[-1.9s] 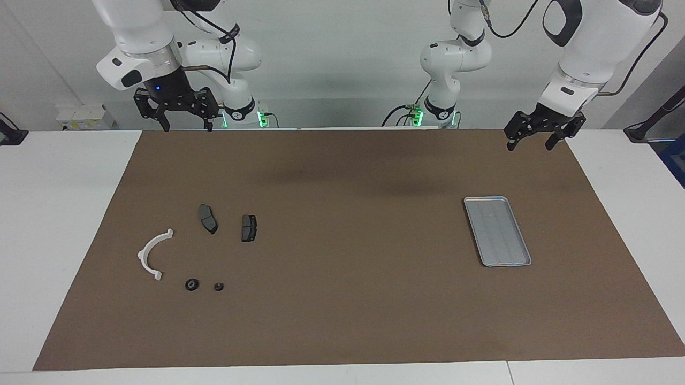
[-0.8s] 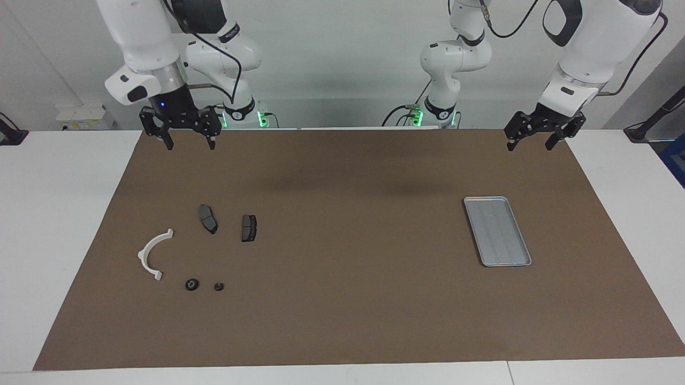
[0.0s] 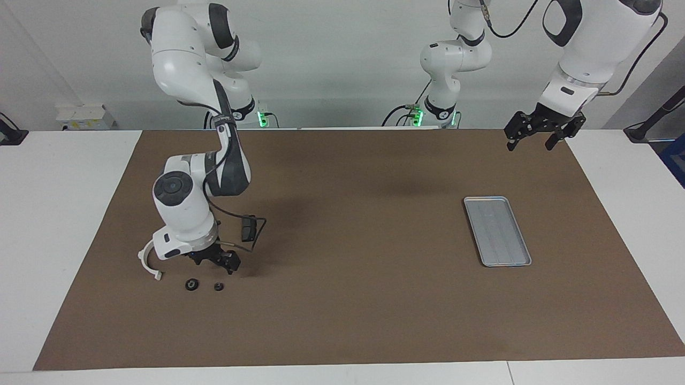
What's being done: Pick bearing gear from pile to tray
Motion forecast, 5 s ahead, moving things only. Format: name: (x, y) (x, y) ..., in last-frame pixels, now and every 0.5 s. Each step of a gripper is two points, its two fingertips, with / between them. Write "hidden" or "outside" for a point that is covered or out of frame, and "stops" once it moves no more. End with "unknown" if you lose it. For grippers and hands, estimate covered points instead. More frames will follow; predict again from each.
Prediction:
small black bearing gear: (218, 287) (218, 287) (218, 287) (219, 287) (219, 286) (214, 261) (287, 206) (353, 201) (370, 221) (372, 229) (371, 228)
robot's left gripper: (513, 148)/(548, 147) (513, 148)/(548, 147) (513, 148)/(548, 147) (513, 148)/(548, 147) (512, 148)/(548, 147) (514, 149)/(550, 148) (520, 151)/(556, 149) (526, 152)/(561, 149) (524, 154)/(558, 151) (517, 158)/(551, 155) (510, 159)/(544, 156)
robot's right gripper: (200, 262)/(230, 271) (203, 280)/(229, 293) (207, 282)/(227, 295) (212, 287)/(221, 292) (214, 286)/(220, 290) (201, 262)/(209, 266) (278, 201)/(286, 205) (355, 195)/(362, 199) (370, 220)/(375, 225) (368, 229)/(374, 233) (354, 222)/(374, 238)

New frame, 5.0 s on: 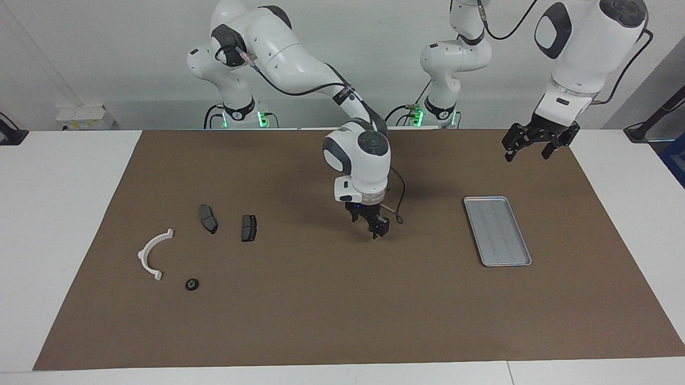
small black bearing gear: (371, 228) (371, 228) (371, 228) (371, 228) (371, 228) (371, 228) (372, 228) (399, 225) (491, 210) (515, 212) (504, 215)
large black bearing gear: (192, 284) (192, 284) (192, 284) (192, 284) (192, 284) (192, 284) (191, 283) (204, 268) (254, 227) (349, 211) (367, 232)
robot's left gripper: (511, 159)/(545, 156) (434, 176)/(466, 171) (364, 226)/(394, 219) (355, 230)/(384, 223) (360, 228)/(387, 221) (360, 229)/(387, 223) (367, 230)/(380, 227) (381, 229)/(388, 227) (490, 208)/(498, 207) (520, 212)/(527, 212) (504, 214)/(511, 214)
robot's right gripper: (357, 223)/(375, 238) (269, 224)/(297, 241) (159, 254)/(194, 260) (165, 275)/(196, 279) (173, 277)/(203, 281) (183, 279)/(204, 283) (187, 281)/(198, 282) (188, 266)/(200, 267) (241, 219)/(253, 223) (351, 203)/(361, 209) (369, 230)/(377, 236)

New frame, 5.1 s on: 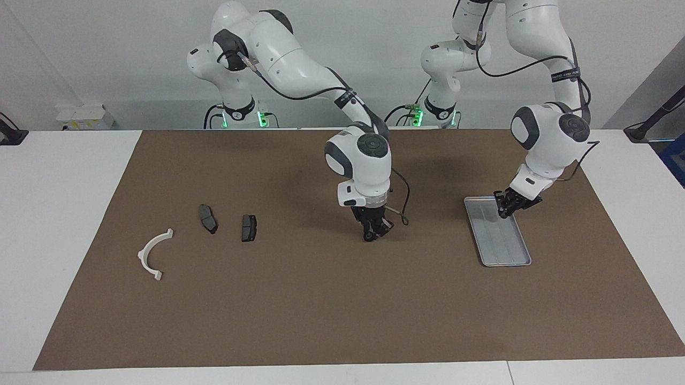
small black bearing gear: (502, 215) (491, 220) stops
large black bearing gear: (369, 236) (368, 237) (366, 237) (366, 237) (366, 237) (366, 237) (366, 237) (366, 238) (407, 237) (495, 232) (523, 237)
robot's left gripper: (502, 215)/(509, 215) (491, 220)/(498, 220) (485, 221)/(495, 221) (454, 221)/(483, 217) (376, 223)/(405, 216) (364, 238)/(392, 231) (354, 242)/(381, 235) (361, 243)/(375, 239) (393, 244)/(404, 240) (524, 221)/(537, 220) (517, 244)/(528, 244)
robot's right gripper: (368, 233)/(376, 238) (367, 234)/(375, 240) (333, 227)/(355, 246) (231, 229)/(265, 238) (173, 242)/(211, 243) (163, 242)/(200, 244) (162, 237)/(199, 238) (152, 156)/(193, 159) (154, 167)/(192, 169) (153, 163)/(191, 164) (156, 156)/(193, 158)

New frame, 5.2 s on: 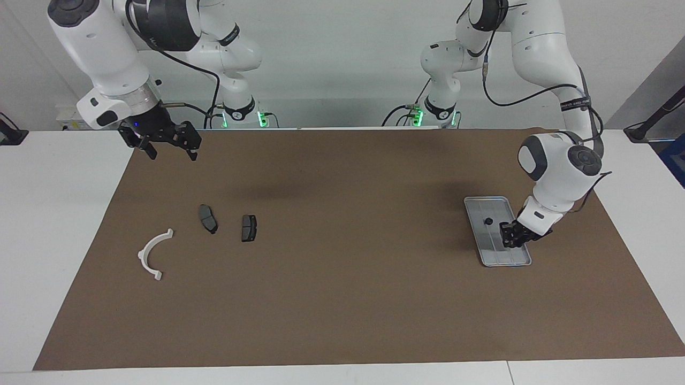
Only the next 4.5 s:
robot's left gripper: (507, 246)/(518, 246) (498, 247)/(508, 247) (497, 247)/(508, 246) (496, 247)/(506, 247) (493, 247)/(509, 246) (512, 233)/(544, 231) (528, 168)/(563, 165) (484, 153)/(520, 153) (489, 151)/(524, 149) (499, 149)/(534, 147)

